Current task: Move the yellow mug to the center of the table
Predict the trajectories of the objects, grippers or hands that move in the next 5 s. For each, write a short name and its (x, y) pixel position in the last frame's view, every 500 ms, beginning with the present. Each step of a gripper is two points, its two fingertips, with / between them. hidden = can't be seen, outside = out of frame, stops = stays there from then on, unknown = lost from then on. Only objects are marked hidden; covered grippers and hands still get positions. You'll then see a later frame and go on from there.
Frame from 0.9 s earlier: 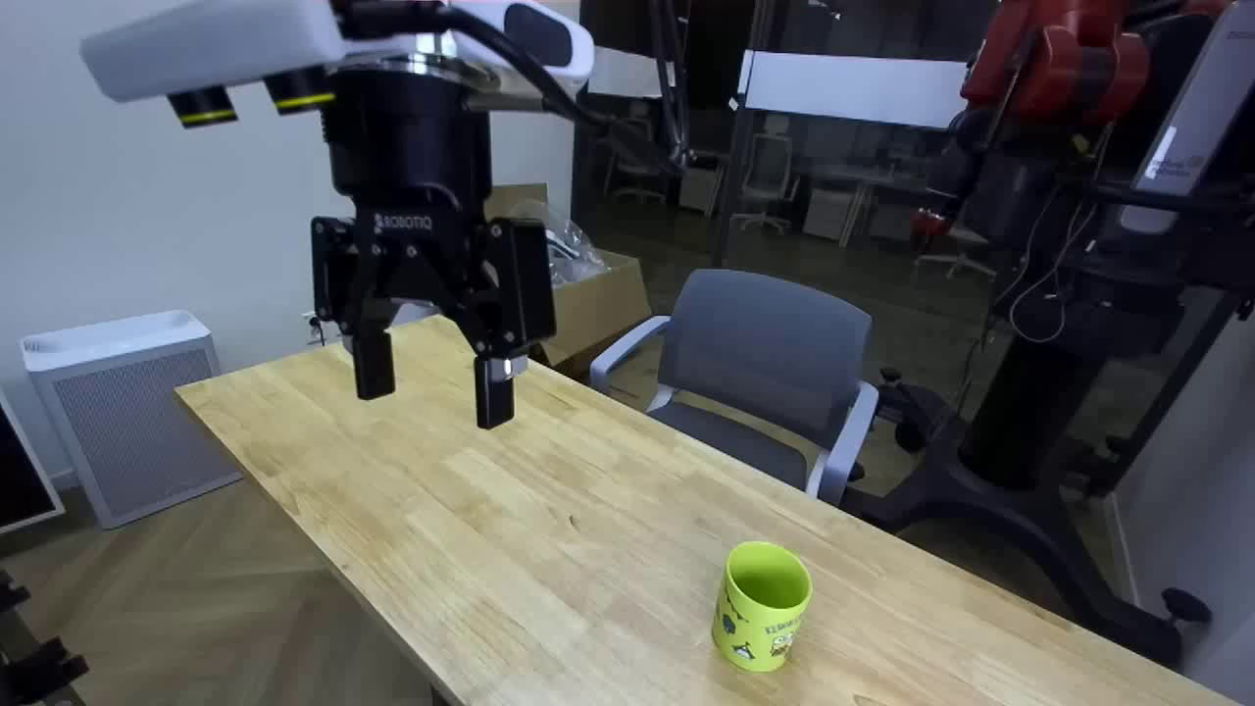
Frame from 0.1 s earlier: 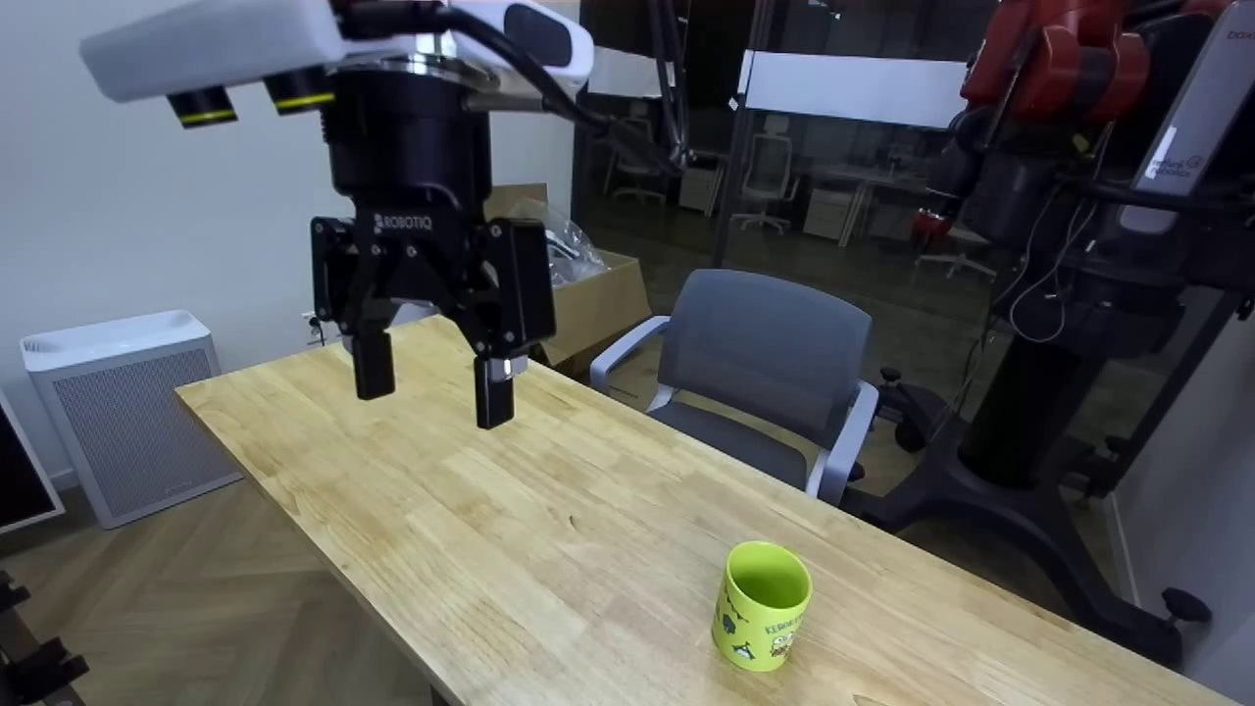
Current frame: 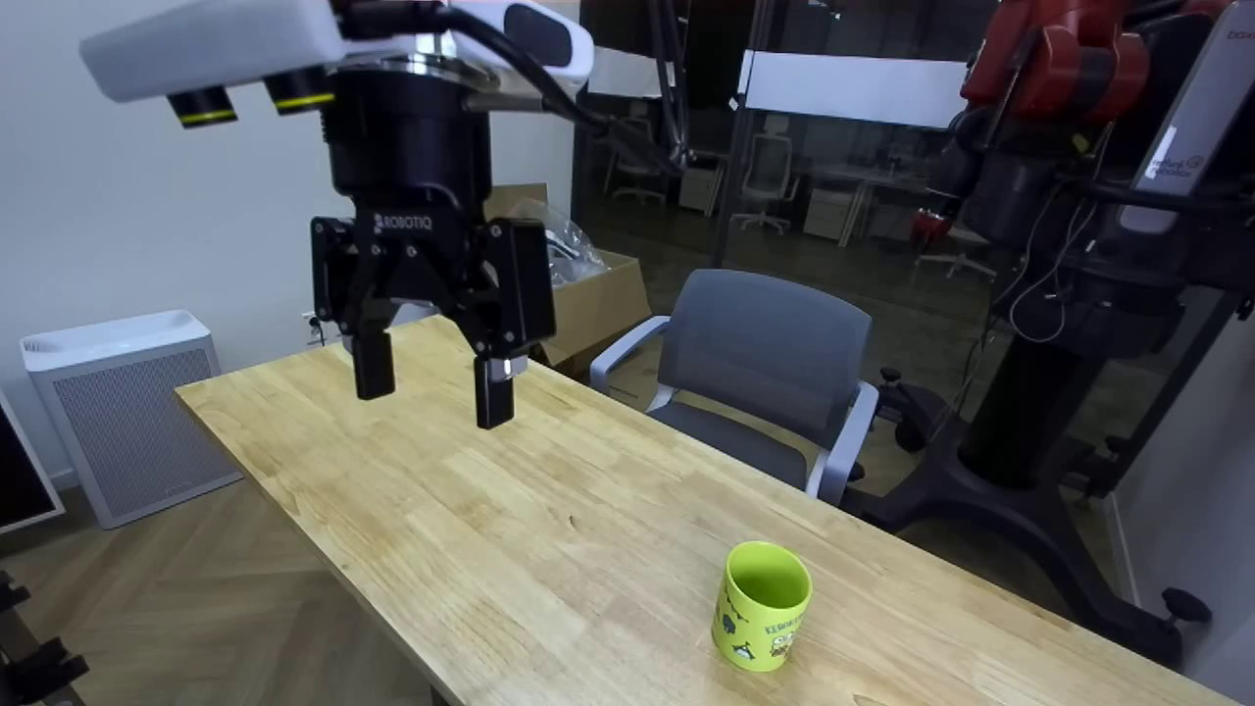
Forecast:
gripper: (496, 419)/(387, 394) (643, 351)/(538, 343) (741, 314)/(639, 320) (717, 329)/(619, 332) (719, 356)/(623, 348) (729, 407)/(629, 392) (741, 452)/(646, 442) (752, 481)/(661, 473) (753, 518)/(661, 505) (756, 572)/(666, 555) (768, 566)/(683, 553)

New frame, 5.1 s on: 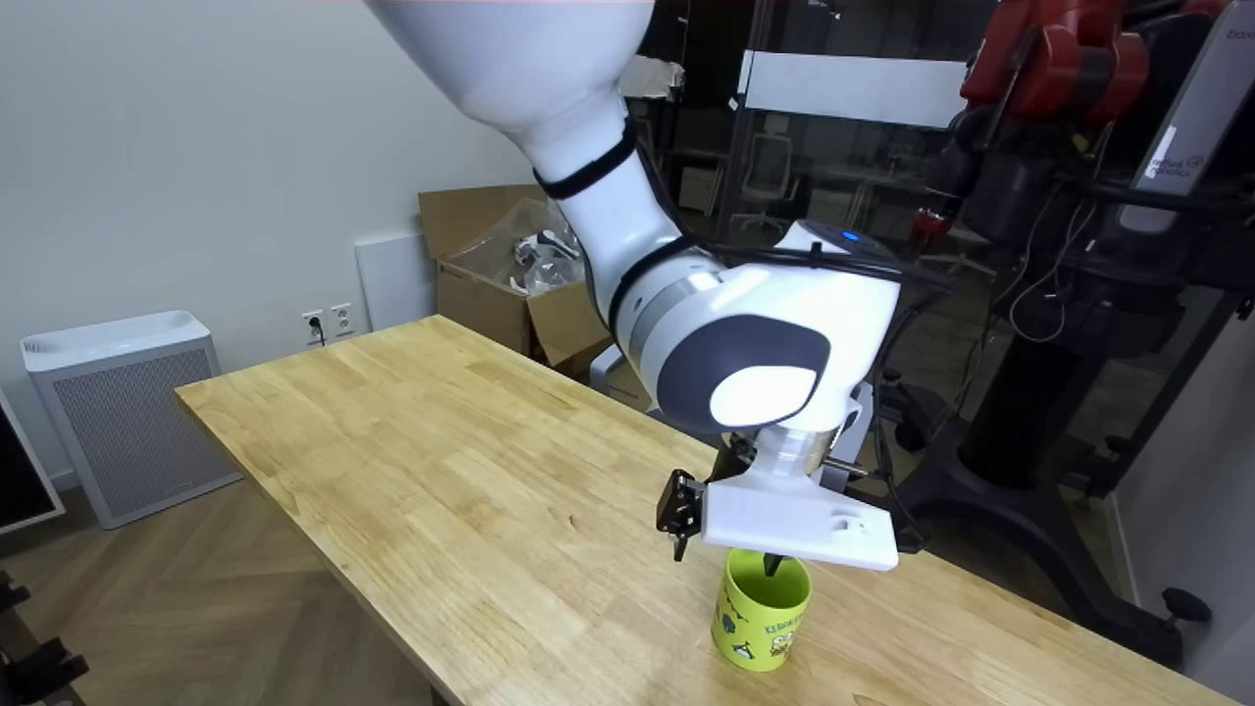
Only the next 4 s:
yellow-green printed mug: (761, 606) (761, 606) (762, 603) (747, 581) (700, 529) (648, 492) (632, 488) (625, 493) (618, 498)
gripper: (766, 569)/(683, 556) (749, 585)/(682, 573) (734, 586)/(709, 582) (728, 581)/(719, 579) (675, 516)/(667, 516) (620, 471)/(612, 470) (605, 474)/(597, 473) (604, 478)/(594, 476) (622, 472)/(580, 465)

